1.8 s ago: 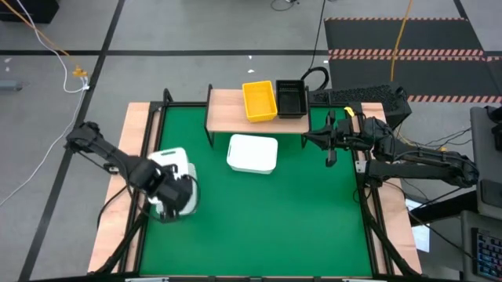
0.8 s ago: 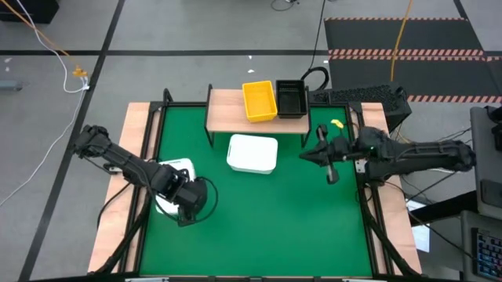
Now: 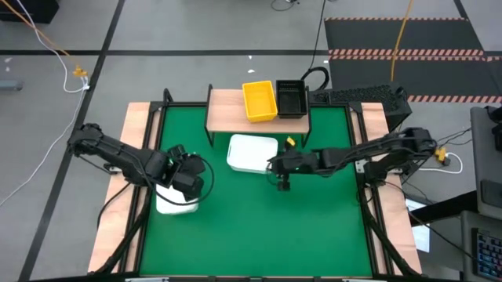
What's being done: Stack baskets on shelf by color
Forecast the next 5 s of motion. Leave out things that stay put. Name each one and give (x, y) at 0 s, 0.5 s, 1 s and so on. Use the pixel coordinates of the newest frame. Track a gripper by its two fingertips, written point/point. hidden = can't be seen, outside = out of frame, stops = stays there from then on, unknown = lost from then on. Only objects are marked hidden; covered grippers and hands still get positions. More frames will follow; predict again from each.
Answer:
white plastic basket: (253, 154) (251, 153) (254, 170) (258, 199) (261, 222) (263, 220) (264, 216) (250, 206) (242, 201) (235, 196) (221, 195)
robot's left gripper: (194, 164)/(199, 178) (196, 164)/(201, 178) (198, 164)/(202, 178) (213, 165)/(213, 180) (251, 194)/(242, 206) (253, 205)/(243, 213) (245, 215)/(244, 215) (225, 199)/(224, 199) (214, 195)/(214, 195) (218, 192)/(218, 192) (203, 181)/(202, 181)
robot's right gripper: (266, 168)/(266, 161) (269, 170)/(269, 163) (274, 175)/(273, 173) (277, 185)/(277, 185) (272, 210)/(272, 210) (273, 203)/(273, 203) (276, 199)/(275, 199) (271, 200)/(264, 191) (256, 204)/(249, 192) (246, 197)/(244, 182) (268, 176)/(269, 158)

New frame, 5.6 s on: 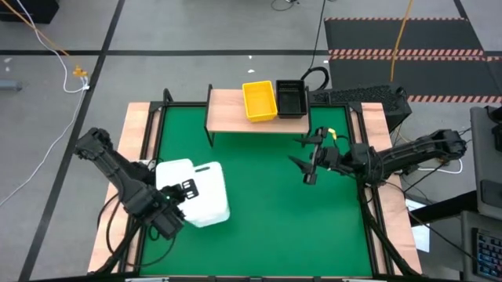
white plastic basket: (204, 195) (206, 181) (203, 172) (186, 178) (184, 174) (185, 172) (179, 176) stops
robot's left gripper: (184, 191)/(184, 191) (187, 176)/(187, 176) (184, 168)/(183, 168) (163, 180)/(162, 181) (168, 175)/(167, 175) (167, 174)/(166, 175) (158, 183)/(157, 183) (161, 177)/(160, 177) (165, 173)/(163, 174) (166, 171)/(164, 174) (157, 182)/(155, 184)
robot's right gripper: (289, 155)/(293, 139) (289, 158)/(293, 141) (288, 159)/(291, 143) (286, 161)/(290, 144) (286, 157)/(289, 141) (280, 163)/(282, 147) (274, 162)/(276, 147) (274, 162)/(276, 146) (274, 163)/(276, 148) (274, 163)/(275, 148) (256, 173)/(257, 158)

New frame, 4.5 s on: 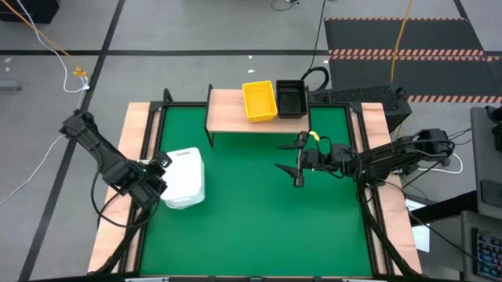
white plastic basket: (183, 176) (180, 179) (181, 178) (182, 178) (186, 179) (203, 184) (222, 187) (231, 186) (231, 186) (231, 182) (227, 172)
white plastic basket: (182, 181) (181, 182) (181, 181) (182, 181) (187, 181) (205, 186) (222, 188) (231, 188) (231, 188) (231, 185) (231, 183)
white plastic basket: (183, 183) (182, 184) (182, 183) (183, 183) (188, 184) (205, 188) (223, 190) (231, 190) (231, 190) (231, 187) (231, 185)
robot's left gripper: (166, 171)/(164, 174) (157, 182)/(155, 184) (158, 178)/(157, 183) (156, 179)/(155, 186) (161, 179)/(161, 182) (176, 182)/(175, 183) (211, 197)/(210, 198) (217, 195)/(216, 196) (213, 182)/(212, 187) (206, 177)/(207, 185) (205, 176)/(206, 183)
robot's right gripper: (274, 163)/(275, 148) (256, 173)/(257, 158) (220, 175)/(221, 161) (203, 177)/(203, 169) (205, 190)/(205, 185) (228, 180)/(228, 176) (255, 184)/(255, 180) (252, 187)/(248, 177) (249, 194)/(242, 186) (247, 194)/(246, 193) (250, 191)/(250, 191)

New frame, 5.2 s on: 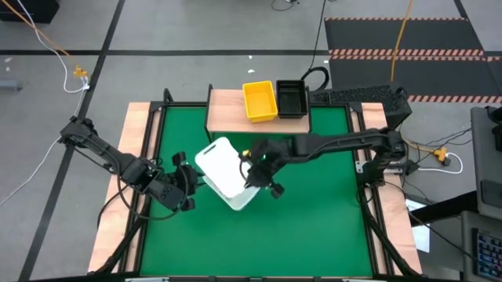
white plastic basket: (224, 168) (231, 179) (233, 181) (235, 180) (236, 164) (230, 135) (225, 105) (219, 86) (217, 75) (223, 89) (226, 92)
white plastic basket: (231, 183) (233, 183) (233, 183) (235, 181) (236, 166) (230, 138) (225, 109) (219, 90) (217, 80) (223, 95) (226, 98)
white plastic basket: (231, 185) (233, 185) (233, 185) (235, 183) (236, 168) (230, 140) (225, 112) (219, 94) (217, 84) (223, 99) (226, 103)
robot's left gripper: (205, 175)/(206, 182) (202, 174)/(204, 181) (203, 175)/(205, 182) (206, 172)/(208, 179) (205, 171)/(208, 178) (205, 171)/(207, 178) (206, 173)/(208, 179) (207, 165)/(210, 171) (207, 156)/(211, 162) stops
robot's right gripper: (245, 188)/(245, 188) (251, 198)/(251, 198) (255, 202)/(249, 192) (256, 205)/(249, 194) (254, 200)/(254, 199) (238, 183)/(237, 182) (230, 127)/(230, 126) (226, 119)/(225, 118) (221, 106)/(220, 105) (227, 116)/(226, 115) (229, 120)/(229, 120)

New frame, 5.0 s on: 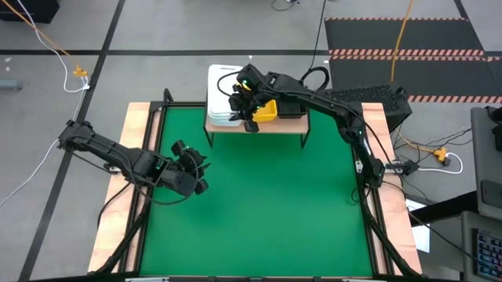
robot's left gripper: (207, 157)/(211, 163) (207, 157)/(211, 163) (207, 157)/(211, 163) (207, 157)/(211, 163) (205, 142)/(210, 147) (221, 145)/(225, 151) (210, 137)/(212, 143) (197, 138)/(200, 144) (195, 141)/(198, 147) (190, 140)/(193, 146) (197, 148)/(199, 153)
robot's right gripper: (229, 120)/(229, 120) (229, 121)/(229, 120) (231, 120)/(230, 119) (231, 123)/(230, 117) (254, 106)/(252, 94) (296, 133)/(297, 126) (303, 156)/(303, 151) (309, 162)/(309, 157) (307, 165)/(307, 160) (315, 163)/(314, 159) (313, 164)/(313, 159)

